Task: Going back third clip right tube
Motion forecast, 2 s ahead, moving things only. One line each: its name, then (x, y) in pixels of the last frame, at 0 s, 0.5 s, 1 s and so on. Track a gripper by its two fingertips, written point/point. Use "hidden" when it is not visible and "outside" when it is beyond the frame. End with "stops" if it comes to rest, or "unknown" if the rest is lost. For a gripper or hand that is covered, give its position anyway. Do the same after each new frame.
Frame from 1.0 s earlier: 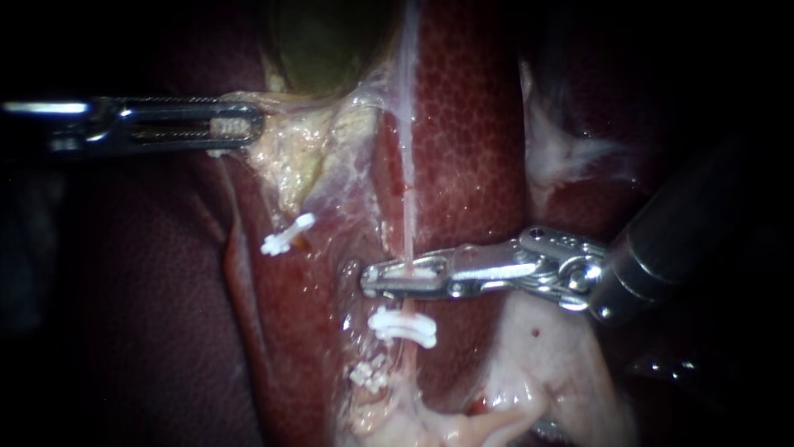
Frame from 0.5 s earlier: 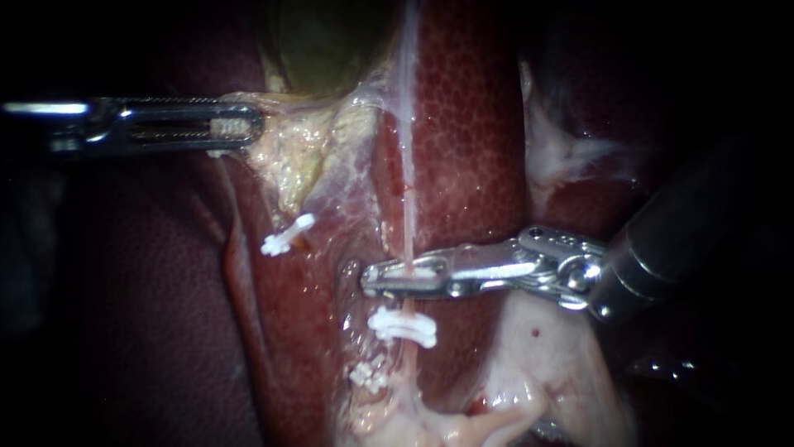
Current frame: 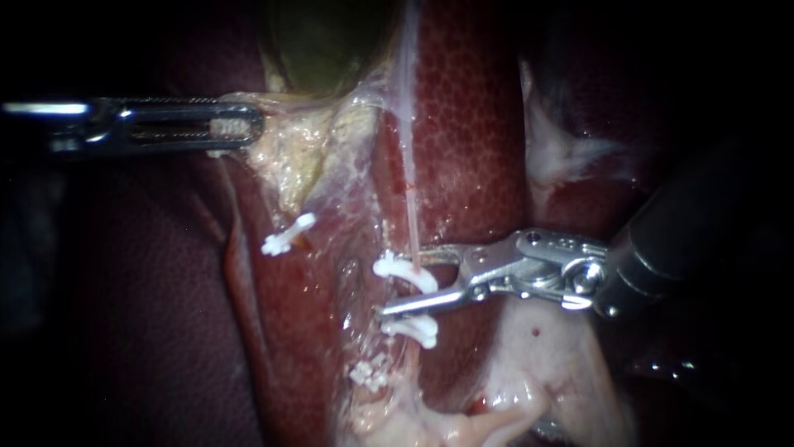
green gallbladder with pale neck tissue: (315, 89) (315, 89) (315, 89) (322, 94) (329, 98)
left gripper: (263, 122)/(261, 132) (263, 122)/(261, 132) (261, 123)/(258, 133) (279, 130)/(276, 140) (297, 138)/(294, 148)
right gripper: (383, 255)/(382, 312) (399, 246)/(393, 302) (439, 221)/(437, 284) (459, 215)/(460, 285) (479, 209)/(483, 285)

